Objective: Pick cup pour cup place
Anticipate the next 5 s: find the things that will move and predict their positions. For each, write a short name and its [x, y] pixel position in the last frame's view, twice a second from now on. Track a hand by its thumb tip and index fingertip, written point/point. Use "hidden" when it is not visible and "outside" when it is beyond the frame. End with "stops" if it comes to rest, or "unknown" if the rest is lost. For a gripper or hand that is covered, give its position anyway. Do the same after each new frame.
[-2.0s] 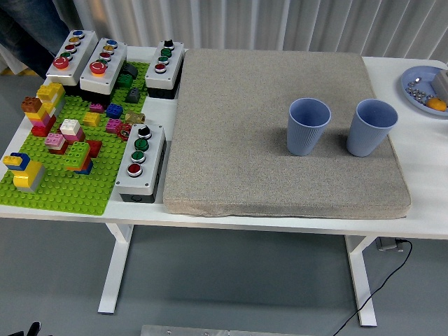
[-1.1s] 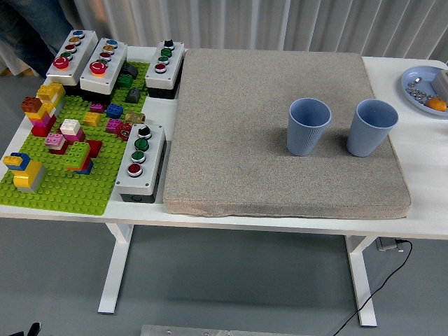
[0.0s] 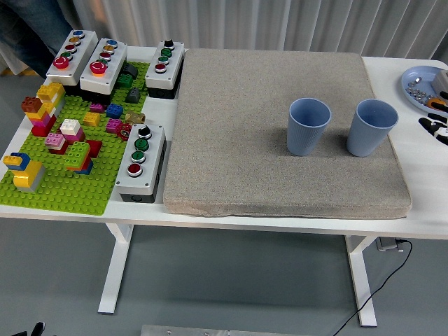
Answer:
right robot hand: [419, 120]/[440, 93] [405, 151]/[429, 116] [399, 152]/[423, 121] [390, 151]/[415, 122] [379, 148]/[403, 118] [373, 145]/[396, 115] [371, 144]/[394, 113] [369, 141]/[391, 111] [370, 140]/[392, 109] [370, 138]/[392, 107] [369, 136]/[390, 106]

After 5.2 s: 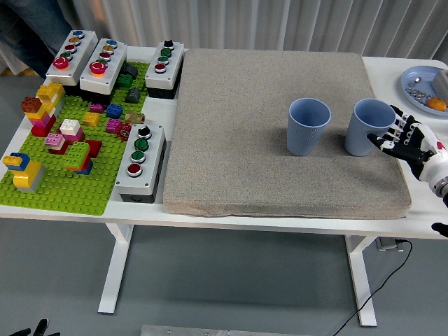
right robot hand: [368, 136]/[389, 106] [365, 137]/[386, 109] [365, 137]/[386, 110] [365, 137]/[386, 110] [362, 137]/[383, 111] [360, 137]/[380, 111] [358, 136]/[377, 111] [357, 135]/[375, 110] [358, 134]/[374, 110] stops

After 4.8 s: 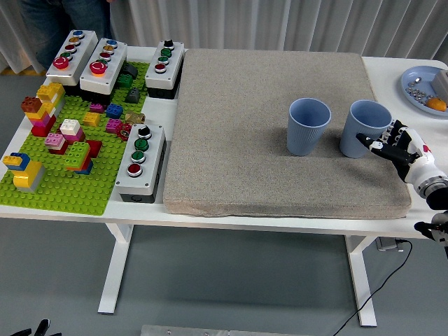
blue plastic cup: [364, 127] [362, 127] [362, 124] [362, 119] [361, 113] [359, 105] [355, 99] [351, 97] [348, 93] [346, 91] [346, 90]
right robot hand: [357, 136]/[372, 111] [355, 136]/[370, 110] [354, 134]/[369, 107] [353, 131]/[368, 102] [352, 127]/[365, 96] [350, 121]/[361, 86] [347, 118]/[358, 80] [344, 117]/[354, 77] [341, 115]/[350, 73] [340, 113]/[346, 69] [341, 112]/[344, 68]

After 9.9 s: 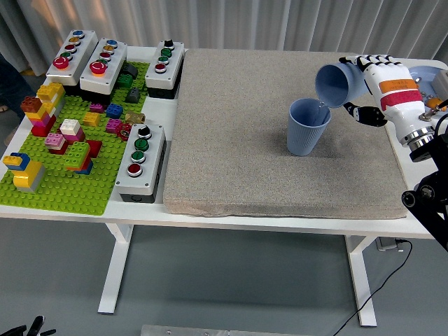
blue plastic cup: [343, 83] [344, 84] [344, 84] [340, 85] [339, 84] [339, 74] [359, 70] [375, 81] [379, 109] [373, 122] [371, 124]
right robot hand: [344, 104]/[339, 60] [346, 105]/[340, 61] [346, 103]/[340, 60] [343, 105]/[337, 62] [342, 104]/[336, 61] [342, 94]/[339, 48] [353, 91]/[362, 50] [364, 98]/[382, 65] [368, 118]/[388, 93] [362, 131]/[381, 106] [360, 133]/[379, 108]

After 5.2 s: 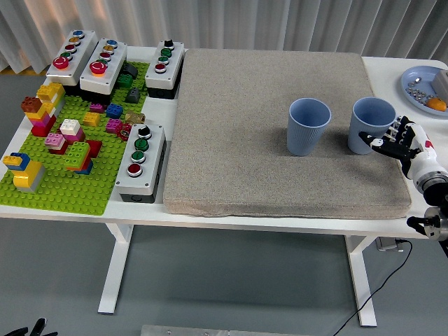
right robot hand: [360, 134]/[378, 108] [357, 134]/[374, 108] [358, 134]/[375, 109] [356, 136]/[373, 109] [355, 139]/[372, 111] [357, 137]/[375, 108] [356, 136]/[374, 108] [357, 138]/[376, 108] [360, 141]/[381, 111] [369, 145]/[389, 115] [374, 143]/[395, 113]

